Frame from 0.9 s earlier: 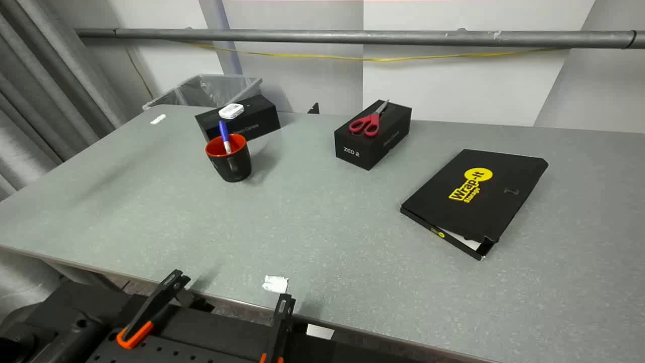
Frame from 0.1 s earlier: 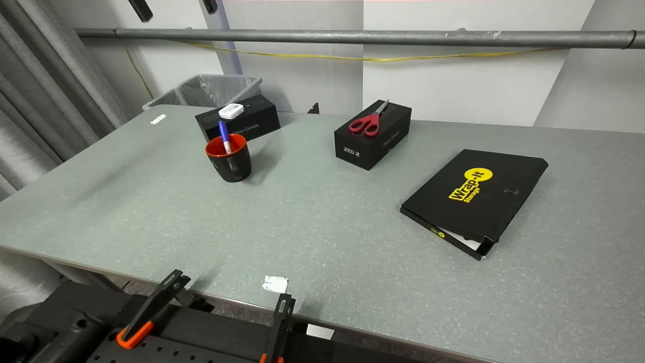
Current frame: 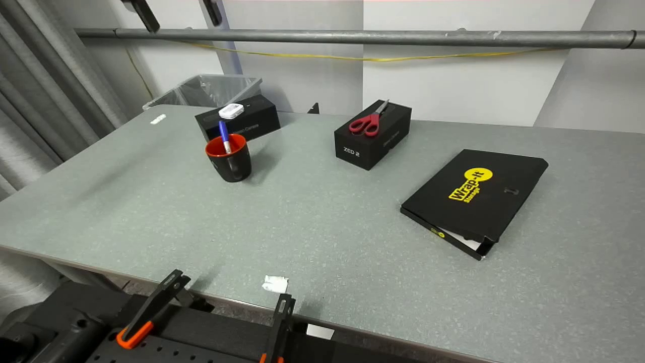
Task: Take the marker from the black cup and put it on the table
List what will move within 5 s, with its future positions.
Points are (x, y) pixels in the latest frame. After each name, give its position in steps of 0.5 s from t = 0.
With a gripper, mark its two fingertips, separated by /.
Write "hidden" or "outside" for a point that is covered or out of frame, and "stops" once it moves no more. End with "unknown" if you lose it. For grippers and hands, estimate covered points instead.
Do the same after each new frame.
blue and white marker: (228, 147) (228, 147) (228, 147) (228, 147) (228, 147) (228, 147) (226, 146) (224, 134) (226, 103) (261, 110) (279, 161)
black two-finger gripper: (154, 31)/(218, 24) (188, 96)/(240, 92) (186, 92)/(239, 88) (192, 107)/(240, 102) (197, 122)/(240, 117) (204, 133)/(237, 128) (212, 130)/(228, 127) (218, 113)/(226, 112) (222, 79)/(232, 78) (260, 84)/(271, 85) (281, 138)/(290, 138)

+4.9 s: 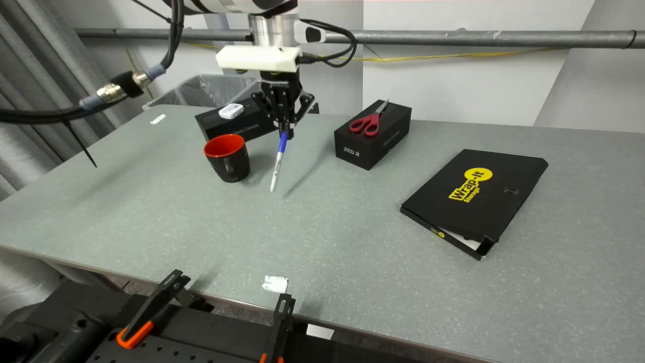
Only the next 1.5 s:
black two-finger gripper: (281, 138)/(290, 138) (280, 135)/(289, 135) (284, 133)/(296, 133) (278, 126)/(304, 124)

